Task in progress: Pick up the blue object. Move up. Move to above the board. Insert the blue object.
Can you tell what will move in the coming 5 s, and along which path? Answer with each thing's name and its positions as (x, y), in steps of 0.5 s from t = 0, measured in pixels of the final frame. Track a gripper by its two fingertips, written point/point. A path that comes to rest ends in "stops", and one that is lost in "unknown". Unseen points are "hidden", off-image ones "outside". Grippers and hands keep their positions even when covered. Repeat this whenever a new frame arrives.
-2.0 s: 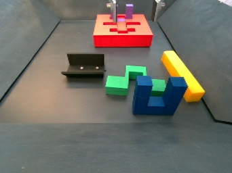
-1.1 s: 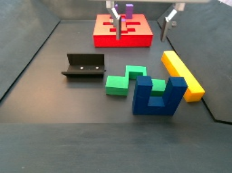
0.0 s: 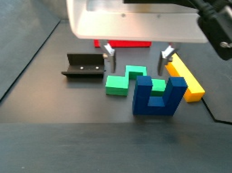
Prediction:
blue U-shaped block: (158, 96) (158, 96) (158, 96) (158, 96) (157, 96) (156, 96) (154, 94) (150, 93) (158, 68) (176, 12) (162, 3)
gripper: (113, 69)/(155, 72) (119, 72)/(160, 75) (119, 81)/(158, 83) (121, 84)/(159, 85) (131, 90)/(147, 91) (129, 90)/(146, 90) (127, 88)/(143, 89) (124, 87)/(141, 88) (126, 61)/(146, 62) outside outside

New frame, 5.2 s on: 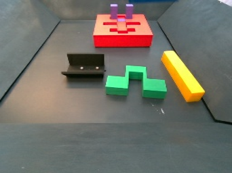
blue U-shaped block: (157, 0) hidden hidden hidden hidden (127, 0) (129, 0) (128, 0) (120, 0) (117, 3) (120, 9)
gripper: outside outside outside outside outside outside outside outside outside outside outside/(115, 0)

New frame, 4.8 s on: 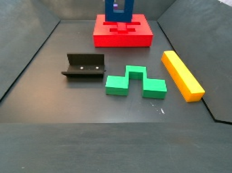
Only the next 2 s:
blue U-shaped block: (119, 7) (121, 11) (122, 13) (123, 14) (124, 19)
gripper: outside/(113, 0) (106, 3)/(116, 4) (106, 7)/(116, 7) (107, 8)/(117, 8) (108, 15)/(118, 15)

